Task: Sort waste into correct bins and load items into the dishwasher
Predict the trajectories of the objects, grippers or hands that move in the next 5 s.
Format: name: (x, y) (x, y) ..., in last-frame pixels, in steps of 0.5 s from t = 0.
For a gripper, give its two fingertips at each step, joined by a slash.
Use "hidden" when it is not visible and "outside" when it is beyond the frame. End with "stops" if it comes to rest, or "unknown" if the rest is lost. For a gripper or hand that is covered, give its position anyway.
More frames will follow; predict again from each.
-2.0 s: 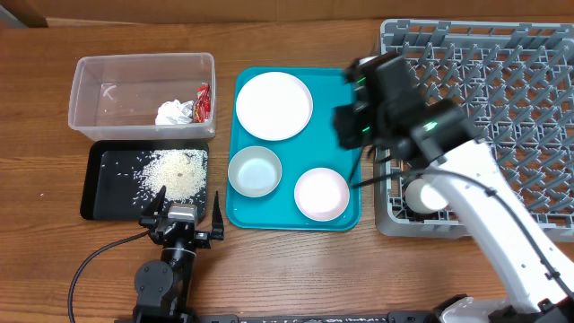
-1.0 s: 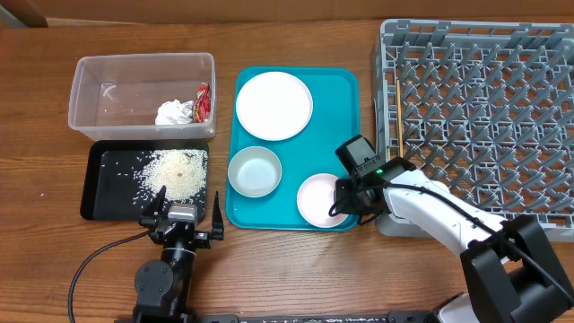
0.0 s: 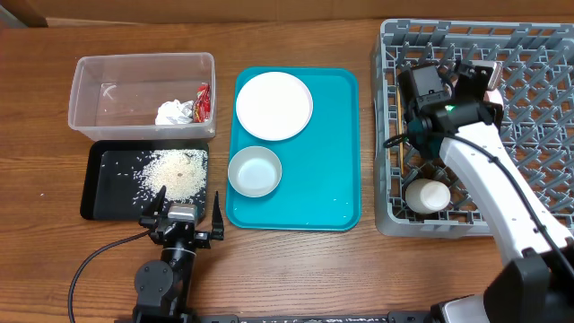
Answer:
pink bowl: (485, 104) (473, 111) (460, 117) (437, 128) (412, 141) (395, 135) (392, 133) (396, 146) (400, 156) stops
pale grey bowl: (255, 171) (255, 171) (255, 171) (255, 171) (255, 171) (244, 166) (242, 165) (242, 165) (242, 165) (244, 166) (281, 151)
white cup: (427, 196) (427, 196) (427, 196) (420, 195) (411, 195) (397, 187) hidden hidden (416, 205) hidden (416, 205)
wooden chopstick: (399, 127) (399, 127) (399, 127) (396, 126) (393, 125) (392, 109) (393, 108) (392, 122) (391, 133) stops
robot's right gripper: (500, 118)/(500, 118) (461, 130)/(461, 130) (470, 122)/(470, 122) (451, 135)/(451, 135) (416, 159)/(424, 159) (364, 159)/(393, 158) (347, 175)/(347, 175) (371, 196)/(371, 196) (287, 166)/(318, 170) (264, 164)/(283, 168) (288, 173)/(288, 173)

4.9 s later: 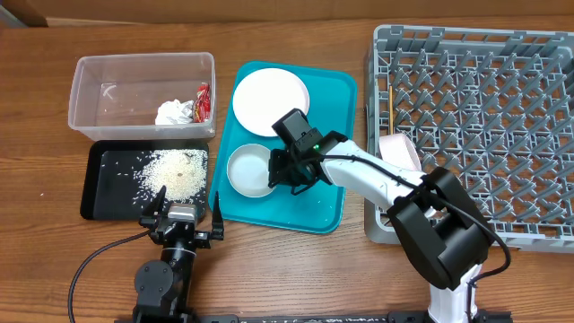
pink bowl: (400, 157) (400, 161) (400, 161) (400, 161) (400, 161) (397, 165) stops
pale grey bowl: (253, 170) (395, 71) (420, 74) (433, 86) (427, 95) (406, 107) (398, 112) (397, 113) (397, 113) hidden (397, 113)
pinkish-white plate: (271, 102) (271, 102) (271, 102) (271, 102) (271, 102) (271, 102) (271, 102) (271, 102) (272, 122) (389, 77) (463, 76)
robot's right gripper: (278, 175)/(279, 175) (436, 86)/(436, 86) (461, 95)/(461, 95) (439, 93)/(439, 93) (435, 104)/(435, 104) (403, 128)/(416, 128) (327, 114)/(351, 116) (297, 113)/(312, 120) (304, 137)/(304, 137) (431, 90)/(431, 90) (507, 100)/(507, 101)

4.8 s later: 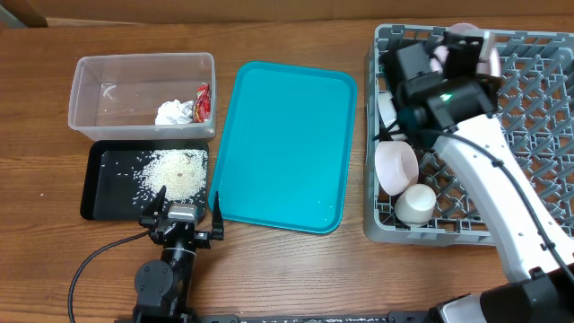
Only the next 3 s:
pinkish-white plate: (465, 63) (458, 103) (454, 124) hidden (454, 127) stops
robot's right gripper: (504, 89)/(504, 89) (460, 108)/(467, 107) (368, 128)/(397, 123) (308, 131)/(362, 128) (478, 95)/(543, 105) (441, 169)/(491, 170) (426, 176)/(471, 175)

